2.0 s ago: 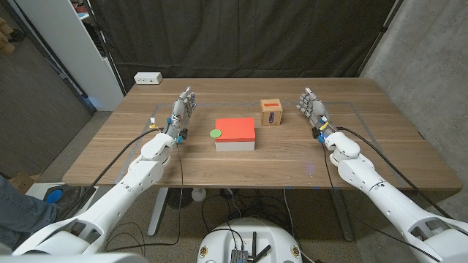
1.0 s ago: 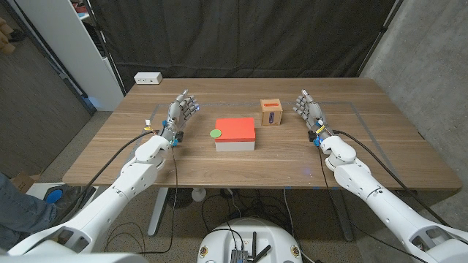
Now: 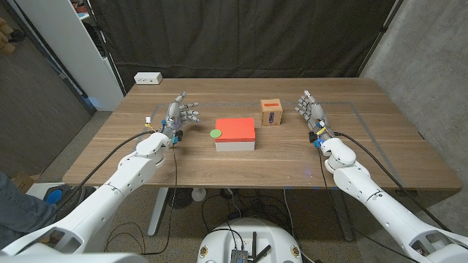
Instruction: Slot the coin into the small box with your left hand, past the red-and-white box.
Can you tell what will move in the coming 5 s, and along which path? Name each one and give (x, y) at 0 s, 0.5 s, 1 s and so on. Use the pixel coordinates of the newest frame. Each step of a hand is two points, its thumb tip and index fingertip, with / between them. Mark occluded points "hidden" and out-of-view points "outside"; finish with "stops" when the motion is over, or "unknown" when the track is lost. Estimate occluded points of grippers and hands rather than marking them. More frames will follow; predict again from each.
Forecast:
left robot hand: (186, 92)/(198, 104) (188, 98)/(198, 107) (192, 107)/(197, 110) (192, 113)/(196, 113) (192, 114)/(195, 116) (192, 117)/(196, 119) (194, 119)/(197, 122) (195, 121)/(199, 124) (198, 124)/(201, 127) (202, 127)/(205, 130) (204, 129)/(208, 132)
right robot hand: (305, 91)/(301, 97) (305, 92)/(302, 97) (305, 92)/(301, 98) (305, 92)/(301, 98) (305, 94)/(301, 99) (308, 91)/(303, 96) (313, 90)/(308, 96) (318, 89)/(312, 95) stops

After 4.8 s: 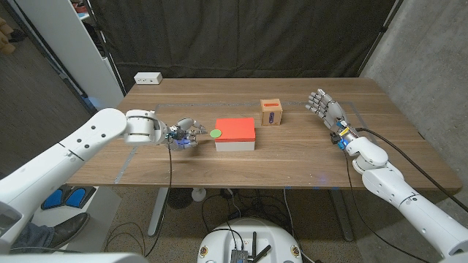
left robot hand: (204, 129)/(208, 132) (205, 129)/(209, 133) (206, 130)/(210, 133) (207, 130)/(211, 134) (207, 130)/(212, 134) (209, 130)/(213, 134) (211, 131)/(214, 134) (213, 133)/(216, 135) stops
right robot hand: (319, 89)/(312, 93) (320, 91)/(313, 94) (322, 92)/(314, 96) (323, 94)/(315, 97) (324, 95)/(316, 98) (326, 95)/(318, 99) (327, 96)/(319, 100) stops

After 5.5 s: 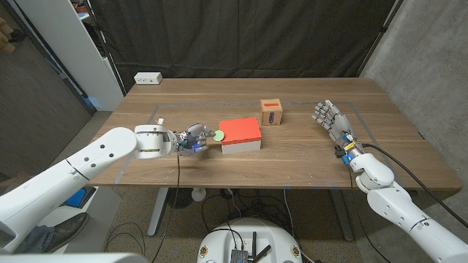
green coin: (219, 136) (218, 128) (217, 120) (219, 112) (222, 104) (225, 95) (232, 87) (241, 82) (250, 80) (258, 79) (263, 81)
left robot hand: (215, 134)/(216, 136) (214, 126)/(214, 127) (212, 118)/(213, 117) (215, 110)/(215, 108) (218, 101)/(218, 100) (221, 92)/(222, 91) (229, 83)/(230, 83) (239, 78)/(240, 78) (249, 76)/(249, 75) (258, 76)/(257, 75) (265, 79)/(263, 77)
right robot hand: (326, 100)/(319, 104) (327, 100)/(320, 103) (328, 100)/(321, 103) (329, 100)/(321, 103) (330, 100)/(322, 104) (331, 100)/(323, 104) (332, 101)/(323, 104) (333, 102)/(324, 105) stops

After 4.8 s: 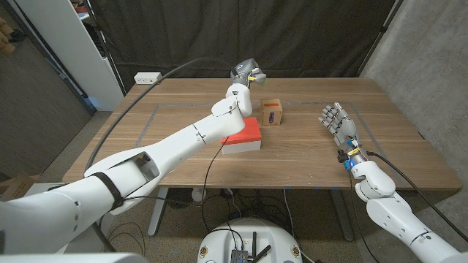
left robot hand: (264, 77)/(262, 76) (267, 80)/(265, 79) (268, 85)/(266, 83) (268, 88)/(266, 86) (269, 92)/(267, 90) (270, 95)/(269, 92) (271, 97)/(269, 95) (271, 99)/(269, 97) (271, 100)/(269, 97) stops

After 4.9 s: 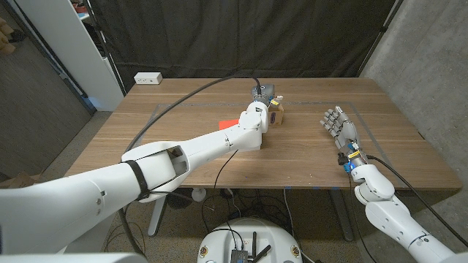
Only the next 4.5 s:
left robot hand: (272, 103)/(271, 101) (272, 103)/(271, 101) (273, 103)/(271, 101) (273, 102)/(271, 99) (275, 97)/(271, 94) (275, 88)/(270, 83) (264, 83)/(260, 78) (247, 88)/(239, 80) (230, 94)/(223, 86) (214, 99)/(206, 93)
right robot hand: (336, 107)/(329, 110) (336, 107)/(329, 110) (336, 107)/(328, 110) (336, 106)/(328, 109) (336, 104)/(328, 107) (334, 103)/(327, 105) (328, 101)/(323, 103) (321, 100)/(317, 102) (315, 100)/(311, 102) (309, 101)/(305, 102)

